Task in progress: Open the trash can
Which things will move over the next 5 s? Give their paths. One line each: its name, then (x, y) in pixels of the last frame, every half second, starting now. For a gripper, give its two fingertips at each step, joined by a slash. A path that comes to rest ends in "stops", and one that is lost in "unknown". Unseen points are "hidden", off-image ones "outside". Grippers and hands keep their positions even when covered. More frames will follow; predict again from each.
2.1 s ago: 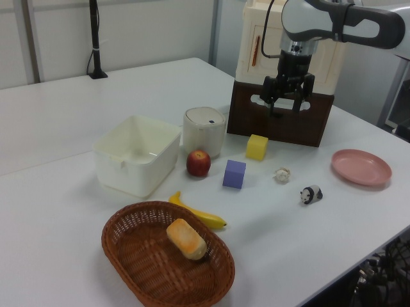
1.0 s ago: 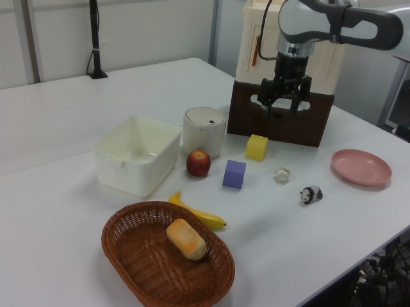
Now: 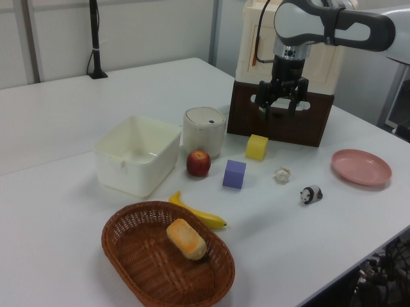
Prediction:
gripper: (289, 116)/(264, 120) (280, 117)/(266, 119) (270, 117)/(270, 117) (251, 112)/(251, 112) (234, 104)/(234, 104) (226, 111)/(226, 111) (219, 117)/(219, 117) (217, 117)/(217, 117) (216, 118)/(216, 118) (215, 119)/(215, 119) (213, 120)/(212, 120)

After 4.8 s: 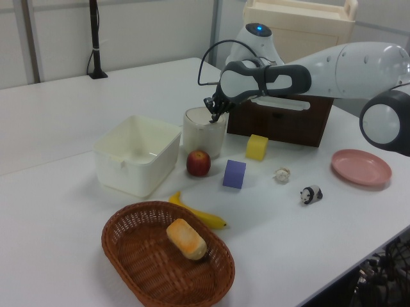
small white trash can: (204, 132) (203, 132) (201, 132) (201, 132) (201, 132) (201, 132) (201, 132) (201, 132) (201, 128) (201, 122) (201, 122)
gripper: (214, 119)/(214, 119) (211, 120)/(210, 120) (209, 119)/(208, 119) (209, 117)/(209, 117) (209, 116)/(209, 116) (208, 119)/(208, 119) (208, 119)/(208, 119) (207, 119)/(207, 119) (210, 110)/(210, 110) (229, 98)/(228, 98) (276, 101)/(260, 106)

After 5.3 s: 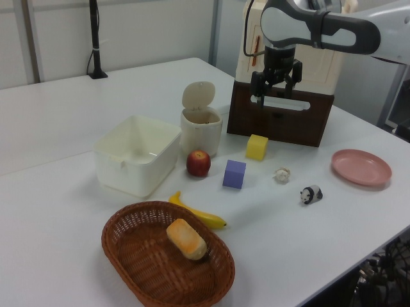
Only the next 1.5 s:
gripper: (286, 97)/(261, 106) (294, 96)/(266, 101) (294, 101)/(266, 103) (295, 101)/(267, 102)

